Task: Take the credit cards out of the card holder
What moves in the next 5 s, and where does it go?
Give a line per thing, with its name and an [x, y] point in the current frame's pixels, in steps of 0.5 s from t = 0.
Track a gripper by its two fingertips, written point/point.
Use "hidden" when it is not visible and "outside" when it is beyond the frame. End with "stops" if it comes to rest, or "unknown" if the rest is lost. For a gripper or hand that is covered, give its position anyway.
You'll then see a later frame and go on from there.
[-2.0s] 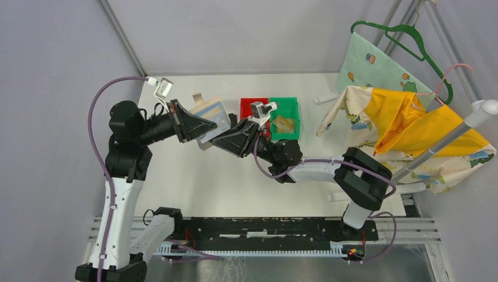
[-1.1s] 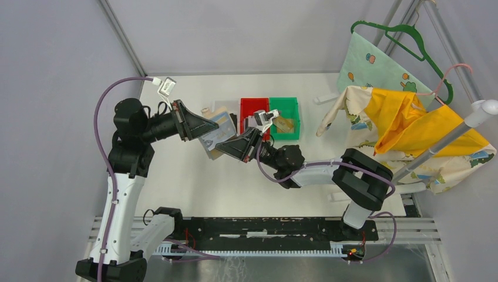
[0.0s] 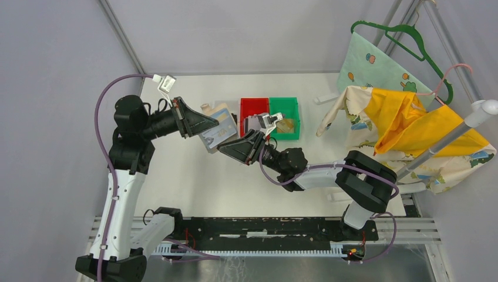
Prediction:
robot's right gripper: [220, 147]/[218, 146] [219, 141]/[217, 140] [218, 140]/[218, 140] [219, 141]/[219, 141] [222, 143]/[222, 143] [224, 144]/[223, 143] [230, 135]/[228, 134] [231, 130]/[229, 129] stops

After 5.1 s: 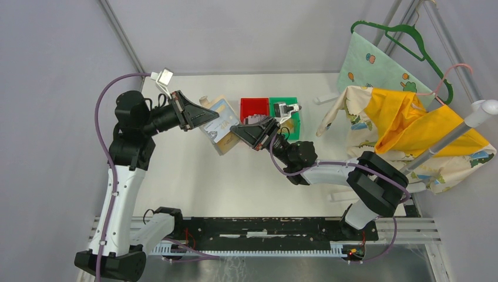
tan card holder: [221, 125] [221, 127] [220, 128] [219, 126] [218, 125] [218, 125] [218, 125] [218, 123] [215, 117] [211, 110] [201, 110]
silver credit card: [223, 129] [223, 130] [222, 131] [222, 130] [221, 129] [221, 129] [222, 129] [223, 131] [230, 130] [239, 125] [254, 111]
robot's left gripper: [217, 113]/[217, 112] [218, 113]/[218, 112] [217, 112]/[217, 112] [217, 111]/[217, 111] [217, 111]/[217, 111] [217, 111]/[217, 111] [217, 110]/[217, 110] [216, 108]/[216, 108] [215, 107]/[215, 107] [208, 93]/[208, 93] [202, 96]/[202, 96]
robot's right gripper: [230, 128]/[230, 128] [230, 129]/[230, 129] [230, 133]/[230, 133] [231, 134]/[230, 133] [226, 131]/[224, 131] [224, 134]/[224, 134] [225, 134]/[225, 134] [227, 138]/[227, 138] [230, 141]/[230, 141] [246, 128]/[246, 128] [260, 119]/[260, 119]

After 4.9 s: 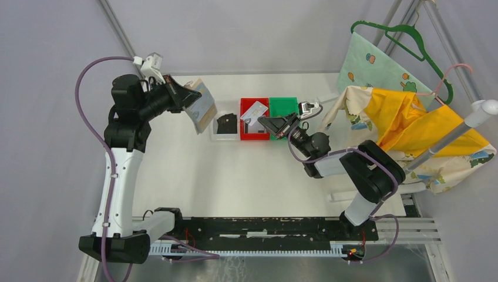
tan card holder: [199, 106] [207, 124] [210, 131] [210, 130] [212, 134] [214, 140] [214, 143] [215, 147] [215, 148] [222, 145] [225, 140]
silver credit card: [254, 114] [252, 102] [254, 123] [255, 124] [255, 124] hidden hidden [255, 124] hidden [255, 124] [255, 124]
robot's left gripper: [200, 93]/[200, 93] [209, 111]/[209, 111] [212, 118]/[212, 118] [212, 118]/[212, 118] [215, 121]/[215, 121] [217, 129]/[217, 129] [217, 131]/[217, 131] [217, 137]/[217, 137] [218, 138]/[218, 138] [218, 133]/[218, 138] [218, 141]/[218, 143]
robot's right gripper: [259, 118]/[259, 118] [257, 107]/[257, 107] [252, 114]/[252, 114] [256, 114]/[257, 114] [251, 134]/[257, 117] [230, 154]/[226, 129] [227, 153]/[226, 128] [233, 143]/[237, 119] [219, 153]/[219, 150] [225, 146]/[225, 146] [229, 136]/[229, 135]

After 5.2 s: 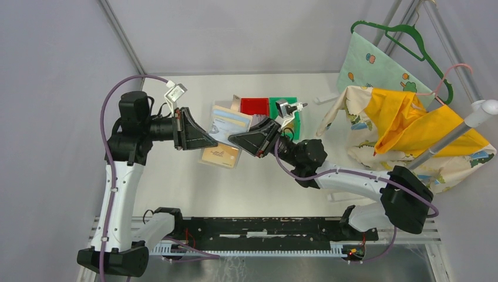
tan card holder: [226, 137] [226, 140] [225, 139] [227, 137] [233, 134] [232, 134] [229, 135] [223, 137] [219, 134] [216, 135] [232, 151]
robot's left gripper: [218, 142]/[218, 142] [218, 148]/[218, 148] [217, 147]/[217, 148] [217, 145]/[217, 153] [218, 146]/[216, 152] [214, 142]/[212, 147] [208, 140]/[207, 144] [208, 141]/[207, 144] [205, 136]/[206, 137] [208, 138]/[208, 138] [224, 152]/[224, 152]
robot's right gripper: [229, 137]/[228, 134] [230, 134]/[229, 126] [227, 140]/[226, 135] [230, 136]/[230, 136] [244, 134]/[244, 134] [240, 134]/[240, 134] [233, 137]/[233, 137] [232, 136]/[231, 136] [248, 143]/[249, 132] [245, 147]/[250, 135] [239, 167]/[239, 157]

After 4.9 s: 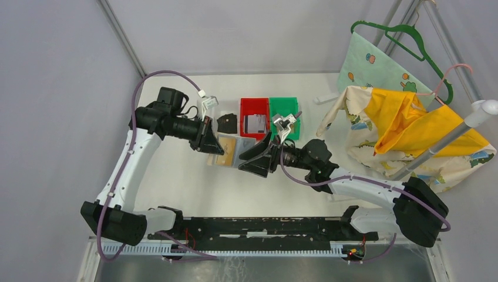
tan card holder: [232, 151] [233, 154] [231, 171] [230, 201] [230, 216] [230, 216] [229, 216] [226, 215] [226, 214] [233, 194] [230, 183]
robot's left gripper: [223, 151]/[223, 151] [224, 154]/[225, 154] [223, 157]/[223, 157] [223, 161]/[224, 163] [216, 156]/[219, 160] [210, 164]/[213, 172] [206, 167]/[207, 178] [211, 183]/[205, 196] [219, 197]/[210, 211] [221, 201]/[221, 202] [220, 191]/[220, 191]
robot's right gripper: [239, 166]/[239, 156] [237, 168]/[237, 161] [231, 169]/[231, 165] [226, 163]/[225, 161] [230, 172]/[231, 167] [251, 210]/[257, 200] [237, 218]/[243, 210] [236, 204]/[240, 200] [234, 196]/[235, 196] [223, 176]/[225, 174] [241, 172]/[250, 154]

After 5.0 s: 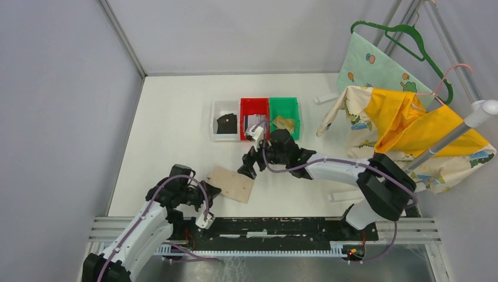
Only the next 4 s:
tan card holder: [230, 184] [230, 182] [230, 182] [231, 181] [233, 180] [226, 183] [230, 167] [241, 140] [247, 125]
robot's left gripper: [220, 191]/[220, 191] [220, 187]/[220, 187] [221, 185]/[221, 185] [221, 185]/[221, 185] [222, 180]/[221, 185] [225, 160]/[223, 175] [230, 140]/[232, 158] [221, 118]/[227, 126] [232, 127]/[235, 131]
robot's right gripper: [238, 171]/[248, 154] [244, 193]/[247, 170] [236, 202]/[237, 178] [240, 202]/[242, 179] [235, 184]/[235, 181] [237, 183]/[237, 183] [244, 172]/[245, 172] [252, 143]/[252, 143] [255, 124]/[255, 124]

